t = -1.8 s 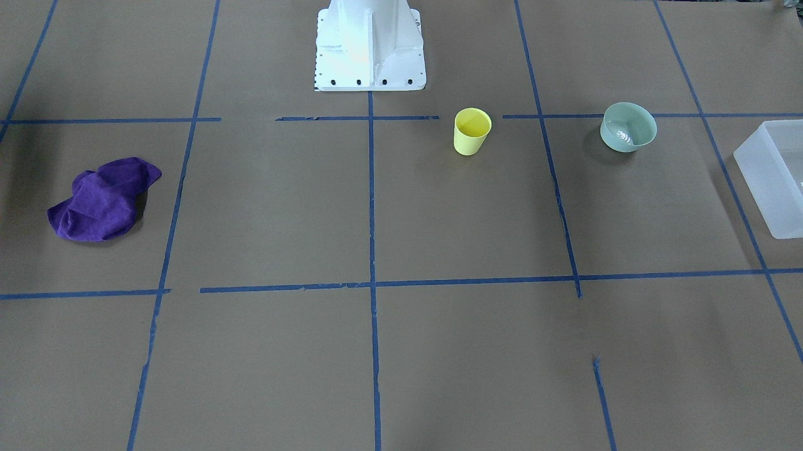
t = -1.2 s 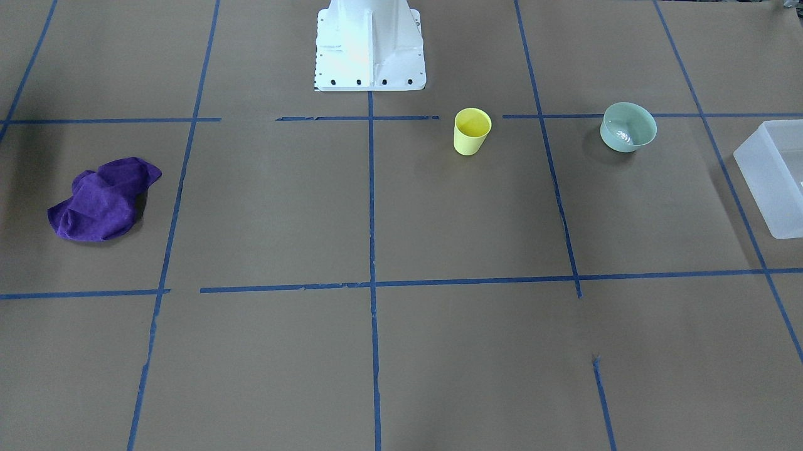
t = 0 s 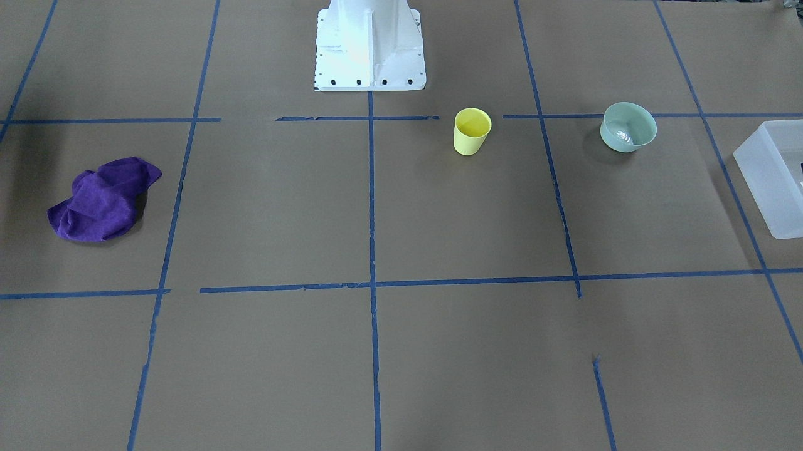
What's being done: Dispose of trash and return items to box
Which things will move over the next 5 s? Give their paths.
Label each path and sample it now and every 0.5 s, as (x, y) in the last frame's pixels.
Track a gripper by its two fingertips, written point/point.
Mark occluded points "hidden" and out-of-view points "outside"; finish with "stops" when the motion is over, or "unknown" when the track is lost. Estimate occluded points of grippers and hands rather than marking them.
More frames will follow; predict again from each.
yellow cup: (472, 132) (472, 132) (472, 132) (472, 132) (472, 132) (472, 132) (472, 132) (472, 132) (503, 130) (542, 129) (582, 128)
robot's left gripper: outside (785, 191)/(735, 178) (653, 167)/(609, 156) (533, 119)/(493, 114) (513, 107)/(476, 109) (509, 111)/(472, 114) (507, 118)/(470, 121) (500, 129)/(468, 132) (485, 133)/(478, 134) (492, 124)/(490, 124) (597, 137)/(595, 137)

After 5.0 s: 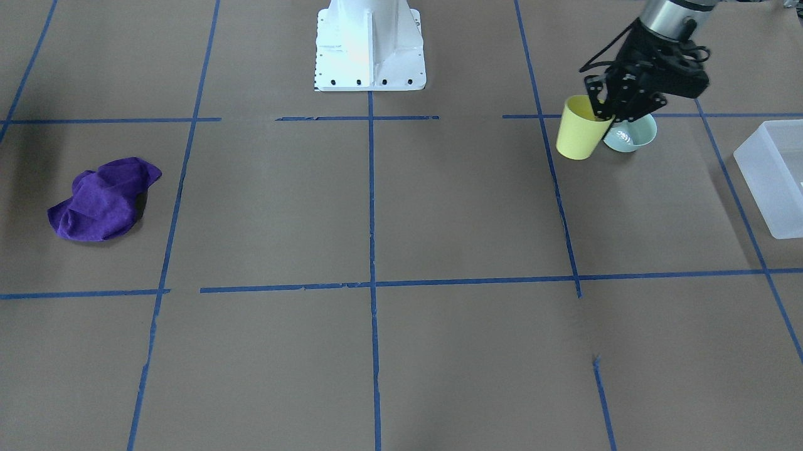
yellow cup: (582, 128) (751, 137) hidden hidden hidden hidden (792, 165) stops
robot's left gripper: (597, 137)/(595, 137) (763, 147)/(761, 146) outside outside outside outside/(801, 167) outside/(795, 155) outside outside stops
robot's right gripper: outside outside outside outside outside outside outside (51, 180)/(8, 193) (143, 180)/(104, 183) (147, 176)/(116, 178) (127, 178)/(125, 178)

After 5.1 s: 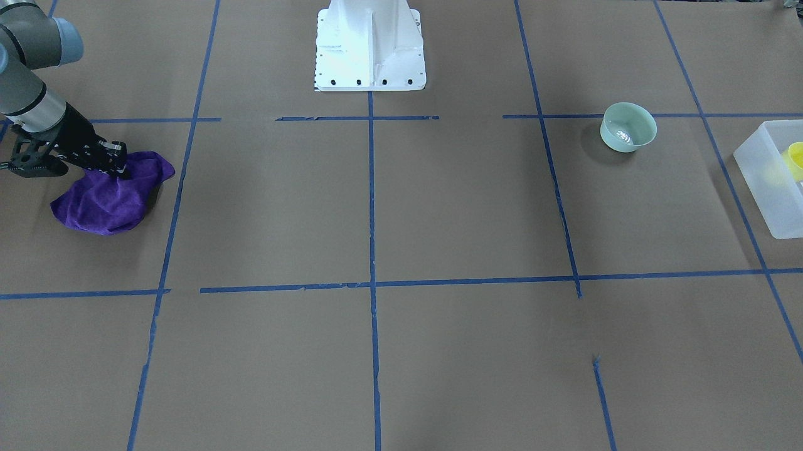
purple cloth: (112, 194) (49, 192) (8, 190) hidden hidden hidden hidden hidden hidden hidden hidden
robot's left gripper: outside outside outside/(796, 152) outside/(780, 153) outside/(762, 154) (755, 171)/(715, 165) (722, 154)/(682, 151) (684, 140)/(647, 131) (671, 135)/(635, 125) (667, 134)/(633, 127) (659, 138)/(631, 132)
robot's right gripper: (124, 178)/(123, 178) (47, 175)/(46, 175) outside outside outside outside outside outside outside outside outside

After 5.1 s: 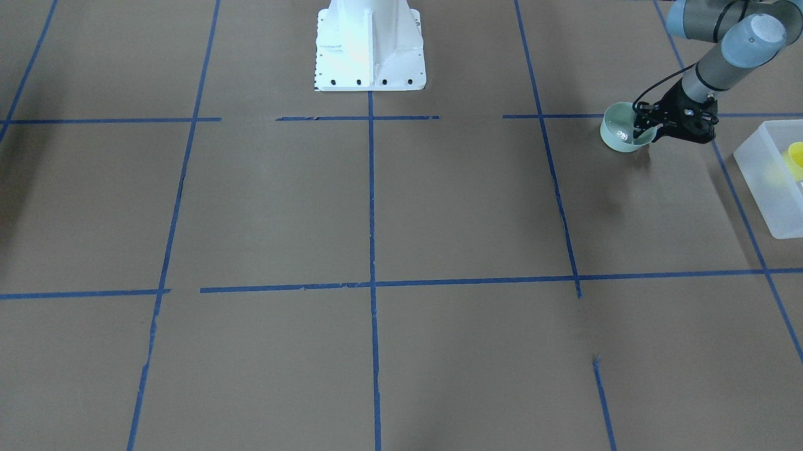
pale green bowl: (627, 128) (635, 120) (642, 113) (650, 106) hidden hidden hidden hidden hidden hidden hidden
robot's left gripper: (653, 139)/(633, 135) (641, 140)/(638, 139) (635, 128)/(634, 128) (698, 136)/(697, 135) outside outside outside outside outside outside outside

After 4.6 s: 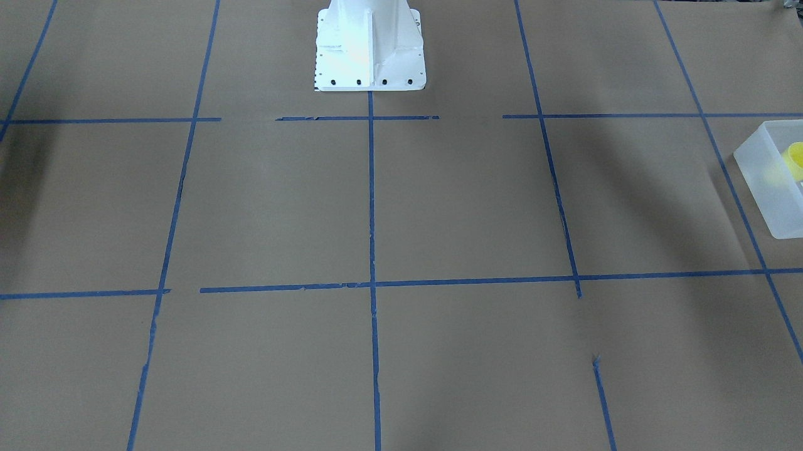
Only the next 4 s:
robot's left gripper: outside outside outside/(779, 136) outside/(784, 136) outside stops

